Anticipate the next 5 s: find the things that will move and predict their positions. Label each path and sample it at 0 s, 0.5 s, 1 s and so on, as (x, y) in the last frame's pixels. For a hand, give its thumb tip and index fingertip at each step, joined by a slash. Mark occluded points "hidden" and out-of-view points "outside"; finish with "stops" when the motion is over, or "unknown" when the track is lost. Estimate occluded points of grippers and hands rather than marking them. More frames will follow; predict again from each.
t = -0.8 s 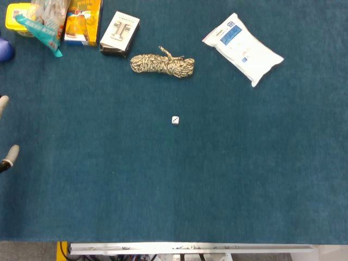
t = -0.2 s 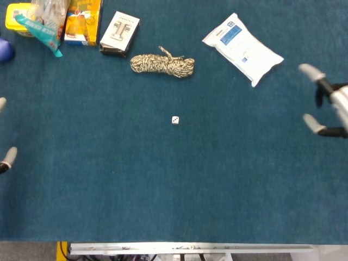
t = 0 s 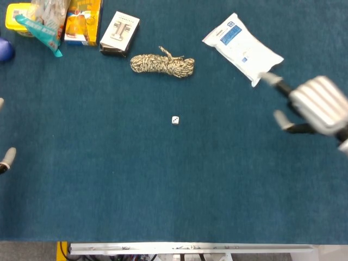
small white die: (175, 120) (175, 120) (175, 120) (175, 120) (175, 120) (175, 120) (189, 119) (190, 119) (190, 119) (198, 117) (201, 116)
left robot hand: (12, 149)/(1, 99) (12, 149)/(0, 100) (9, 149)/(0, 100) (7, 149)/(0, 101) (6, 148)/(0, 100) (4, 148)/(0, 100) (5, 148)/(0, 101) (5, 148)/(0, 101) (3, 148)/(0, 101) (5, 148)/(0, 100) (7, 146)/(0, 98)
right robot hand: (277, 113)/(262, 74) (234, 117)/(213, 95) (207, 121)/(185, 109) (197, 123)/(180, 114) (191, 125)/(175, 117) (185, 127)/(169, 120) (202, 127)/(186, 121) (204, 127)/(187, 120) (203, 128)/(186, 120) (212, 125)/(197, 116) (243, 109)/(226, 92)

